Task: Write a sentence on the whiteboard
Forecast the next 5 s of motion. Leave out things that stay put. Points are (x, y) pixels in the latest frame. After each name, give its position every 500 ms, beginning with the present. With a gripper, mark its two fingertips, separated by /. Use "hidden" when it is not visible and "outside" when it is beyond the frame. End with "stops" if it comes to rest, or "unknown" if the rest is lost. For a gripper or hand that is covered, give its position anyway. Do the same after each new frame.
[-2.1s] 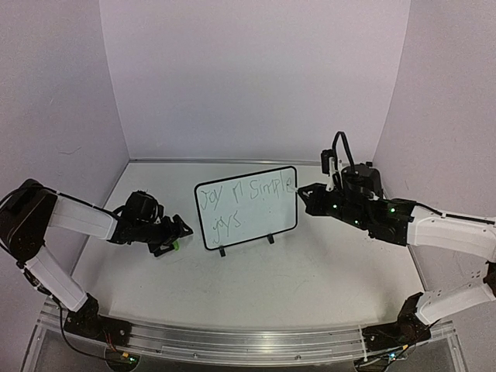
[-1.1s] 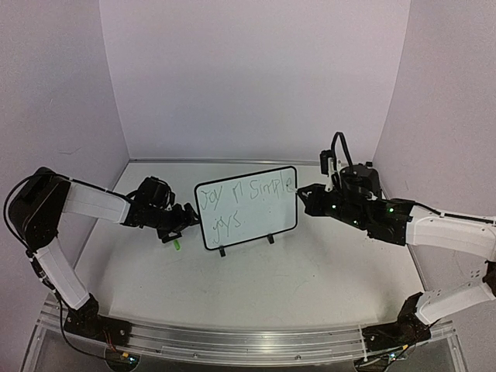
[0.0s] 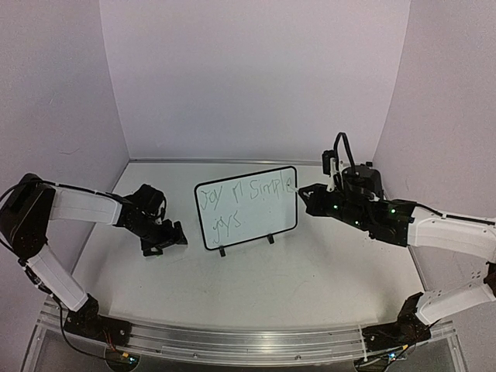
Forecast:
green marker cap: hidden (157, 250) (157, 250) (158, 250) (160, 250) (165, 248) (164, 245) (163, 250) (161, 254) (159, 258) (157, 266)
white marker pen: (307, 194) (308, 193) (309, 194) (310, 194) (311, 194) (311, 194) (311, 194) (312, 194) (314, 195) (315, 196) (318, 197)
left gripper: (163, 253)/(187, 243) (156, 244)/(181, 234) (152, 252)/(178, 241) (154, 255)/(180, 244) (158, 256)/(183, 246) (165, 250)/(189, 239) (163, 232)/(187, 223) (161, 240)/(184, 233) (158, 248)/(182, 243) (156, 256)/(180, 253) (154, 263)/(179, 263)
right gripper: (298, 193)/(298, 189) (299, 192)/(300, 188) (300, 193)/(301, 189) (300, 193)/(301, 189) (301, 192)/(302, 188) (301, 192)/(302, 188) (302, 192)/(302, 188) (303, 193)/(304, 189) (304, 193)/(305, 189) (306, 194)/(307, 190) (309, 195)/(310, 191)

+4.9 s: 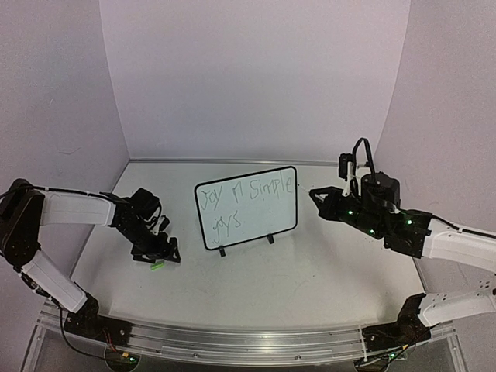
green marker cap: (157, 266) (157, 269) (159, 270) (161, 270) (164, 270) (164, 270) (169, 269) (196, 265) (223, 260) (241, 258) (245, 263)
white marker pen: (318, 197) (318, 197) (318, 197) (318, 197) (318, 197) (319, 198) (317, 200) (303, 215) (290, 229) (281, 239) (279, 245)
left gripper: (155, 262)/(180, 262) (150, 269)/(174, 271) (155, 273)/(174, 275) (158, 270)/(170, 272) (161, 270)/(168, 272) (161, 272)/(167, 273) (166, 273)/(172, 273) (192, 270)/(197, 268) (218, 267)/(222, 263) (236, 267)/(239, 262) (241, 271)/(244, 267)
right gripper: (309, 195)/(310, 191) (309, 195)/(310, 191) (309, 195)/(310, 191) (309, 195)/(310, 191) (309, 195)/(310, 191) (310, 196)/(311, 192) (309, 198)/(310, 195) (299, 214)/(298, 210) (288, 230)/(286, 226) (281, 242)/(278, 237) (279, 247)/(276, 242)

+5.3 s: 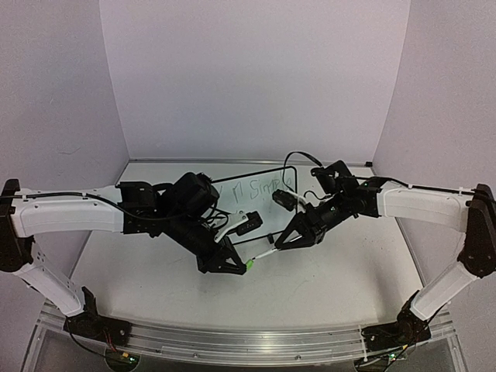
green marker cap: (248, 266) (250, 269) (250, 276) (251, 282) (251, 284) (252, 285) (250, 284) (249, 282) (250, 276) (253, 268) (257, 252)
white marker pen: (277, 248) (276, 253) (273, 262) (271, 268) (270, 271) (270, 271) (269, 270) (268, 268) (269, 264) (273, 257) (281, 242)
left gripper: (243, 274)/(246, 269) (245, 276)/(248, 272) (245, 283)/(248, 278) (245, 289)/(248, 284) (245, 291)/(249, 286) (245, 291)/(249, 287) (244, 290)/(248, 285) (243, 287)/(247, 283) (244, 283)/(248, 279) (248, 265)/(252, 260) (242, 243)/(245, 237)
right gripper: (277, 250)/(275, 245) (275, 255)/(272, 250) (272, 263)/(268, 259) (268, 271)/(265, 267) (267, 274)/(264, 270) (267, 275)/(264, 271) (266, 274)/(262, 269) (265, 272)/(261, 267) (266, 267)/(262, 263) (271, 260)/(268, 255) (279, 244)/(277, 239)

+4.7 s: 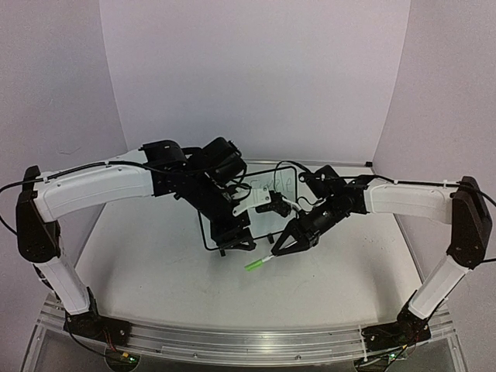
green marker cap: (253, 265) (255, 250) (243, 259) (230, 268) (234, 263) hidden hidden hidden hidden hidden hidden
white marker pen: (276, 253) (283, 232) (282, 215) (282, 197) (287, 203) (296, 211) (300, 214) (302, 215) (304, 217) stops
left gripper: (251, 250)/(255, 245) (239, 236)/(242, 230) (243, 221)/(244, 215) (247, 205)/(247, 200) (233, 233)/(235, 227) (239, 268)/(247, 264) (239, 277)/(247, 273) (237, 282)/(246, 279) (235, 287)/(244, 284) (233, 287)/(241, 285) (234, 282)/(240, 279)
right gripper: (274, 256)/(272, 251) (281, 235)/(279, 230) (281, 217)/(280, 212) (281, 198)/(281, 194) (284, 204)/(283, 200) (293, 213)/(292, 209) (297, 215)/(296, 211) (299, 216)/(299, 212) (302, 218)/(301, 214) stops

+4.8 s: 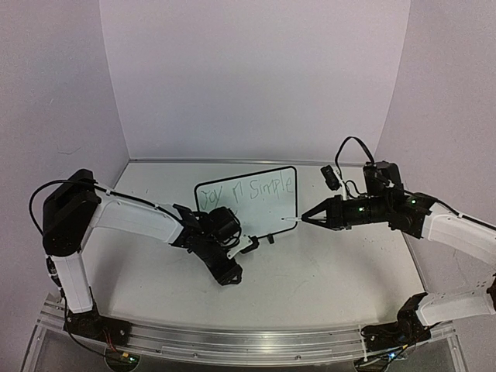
green marker cap: hidden (238, 274) (250, 268) (257, 266) (256, 273) (258, 274) (261, 272) (261, 273) (261, 273) (263, 275) (267, 278)
white marker pen: (305, 219) (304, 220) (296, 237) (291, 249) (291, 253) (291, 256) (291, 257) (290, 257) (289, 259) (288, 261) (286, 266)
left gripper: (235, 283)/(241, 281) (233, 281)/(238, 277) (245, 276)/(248, 272) (252, 275)/(255, 270) (251, 281)/(254, 276) (253, 282)/(256, 277) (255, 281)/(258, 276) (255, 282)/(258, 277) (255, 282)/(258, 277) (257, 283)/(260, 279) (261, 286)/(263, 281)
right gripper: (302, 220)/(301, 216) (302, 221)/(301, 217) (295, 238)/(293, 234) (291, 251)/(288, 246) (291, 254)/(288, 250) (291, 257)/(288, 253) (291, 258)/(288, 253) (290, 259)/(288, 254) (290, 261)/(286, 256) (288, 263)/(285, 259) (284, 268)/(281, 264)

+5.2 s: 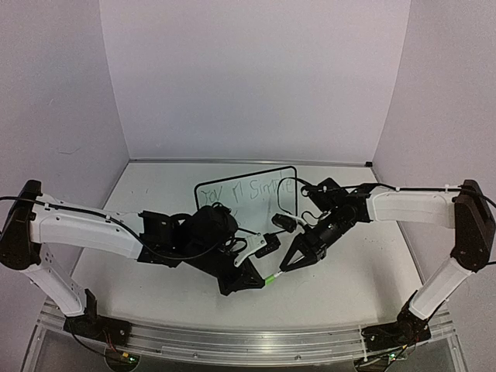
green marker cap: (268, 281) (269, 283) (269, 282) (257, 281) (254, 278) (253, 277) (194, 266) (178, 256) (172, 247) stops
white marker pen: (286, 268) (287, 270) (286, 270) (277, 268) (276, 266) (279, 260) (209, 247) (188, 239) (179, 233) stops
left gripper: (262, 288)/(264, 283) (262, 291)/(265, 286) (263, 291)/(266, 285) (271, 282)/(275, 276) (266, 281)/(270, 274) (262, 279)/(265, 273) (199, 267)/(202, 262) (180, 254)/(184, 250) (171, 240)/(176, 237) (162, 222)/(166, 218) (120, 202)/(123, 199)
right gripper: (283, 271)/(280, 267) (283, 274)/(279, 270) (282, 274)/(279, 270) (274, 271)/(271, 266) (273, 269)/(270, 264) (283, 253)/(275, 247) (335, 216)/(315, 210) (350, 207)/(331, 200) (354, 205)/(341, 196) (357, 205)/(347, 195) (378, 213)/(369, 208)

